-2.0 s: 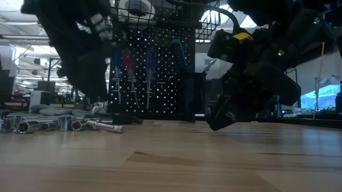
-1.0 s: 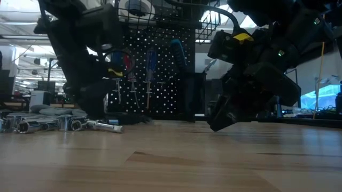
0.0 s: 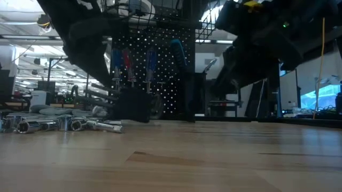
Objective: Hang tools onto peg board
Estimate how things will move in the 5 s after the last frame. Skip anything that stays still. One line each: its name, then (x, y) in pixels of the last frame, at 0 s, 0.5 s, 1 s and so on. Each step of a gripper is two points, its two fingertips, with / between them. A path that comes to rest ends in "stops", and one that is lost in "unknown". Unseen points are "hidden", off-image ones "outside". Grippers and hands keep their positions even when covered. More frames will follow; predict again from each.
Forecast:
black and gray work glove: (122, 103) (121, 96) (124, 83) (133, 78) (137, 82) (153, 7) hidden hidden (154, 16) stops
left gripper: (108, 87)/(112, 85) (102, 78)/(106, 76) (106, 65)/(110, 62) (118, 59)/(121, 56) (121, 58)/(125, 52) (97, 25)/(100, 20) outside outside outside outside outside
right gripper: (219, 98)/(211, 90) (191, 92)/(183, 84) (176, 96)/(170, 80) (158, 85)/(157, 77) (153, 85)/(152, 80) (156, 13)/(154, 9) outside outside outside outside outside

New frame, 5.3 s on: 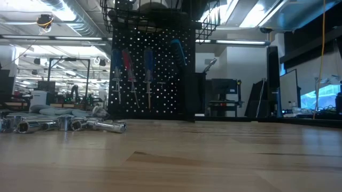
right gripper: outside outside outside (231, 19)/(229, 17) (231, 20)/(229, 17) (233, 23)/(230, 19) (233, 28)/(230, 25) (232, 36)/(230, 33) (231, 44)/(228, 41) (227, 56)/(223, 52) (222, 67)/(218, 64)

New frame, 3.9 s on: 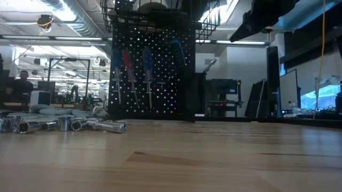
wide chrome socket: (14, 123) (15, 123) (16, 123) (17, 123) (38, 92) (59, 62) (133, 10) hidden hidden hidden hidden
left gripper: outside outside outside (24, 118)/(31, 118) (40, 90)/(47, 90) (55, 61)/(63, 61) (131, 10)/(139, 6) (134, 3)/(143, 1) (138, 10)/(146, 6) (131, 32)/(135, 27) (123, 54)/(125, 48)
right gripper: (232, 42)/(229, 39) (227, 54)/(224, 50) (223, 65)/(219, 61) (219, 76)/(214, 73) (215, 56)/(212, 53) (211, 36)/(209, 33) (181, 15)/(176, 10) (178, 11)/(173, 7) (174, 13)/(170, 8) outside outside

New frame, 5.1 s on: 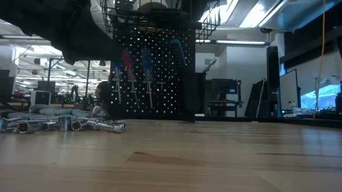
short chrome socket: (120, 126) (120, 126) (120, 126) (120, 126) (119, 125) (119, 124) (133, 125) (145, 126) (141, 126) (138, 125) (137, 125)
left gripper: (122, 59)/(123, 52) (121, 59)/(122, 53) (121, 59)/(122, 53) (119, 61)/(120, 55) (107, 67)/(109, 59) (97, 71)/(100, 61) stops
right gripper: outside outside outside (170, 50)/(163, 41) (148, 96)/(141, 87) (119, 131)/(114, 122) (125, 110)/(121, 103) (138, 82)/(135, 76) (142, 98)/(139, 92) (137, 129)/(136, 123) (136, 128)/(135, 123)

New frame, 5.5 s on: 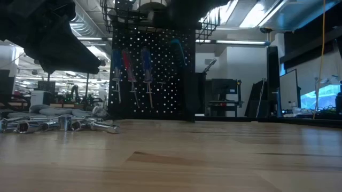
long chrome socket: (106, 127) (106, 127) (106, 127) (106, 127) (106, 127) (106, 127) (106, 127) (105, 127) (106, 116) (131, 77) hidden
right gripper: (152, 21)/(150, 15) outside outside outside outside (162, 54)/(157, 45) (120, 110)/(119, 100) (104, 132)/(105, 122) (115, 120)/(115, 114) (137, 81)/(137, 75) outside

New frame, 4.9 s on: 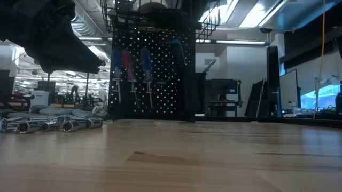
left gripper: (98, 74)/(102, 62) (98, 74)/(102, 62) (98, 74)/(102, 62) (98, 74)/(102, 62) (98, 74)/(102, 62) (98, 74)/(103, 63) (100, 75)/(105, 64) (97, 80)/(102, 70) (79, 101)/(87, 97) (76, 106)/(85, 100) (77, 106)/(86, 100)
right gripper: outside outside outside outside outside outside (180, 43)/(174, 37) (137, 89)/(135, 82) (98, 109)/(99, 105) (94, 118)/(94, 112) (96, 126)/(95, 119)

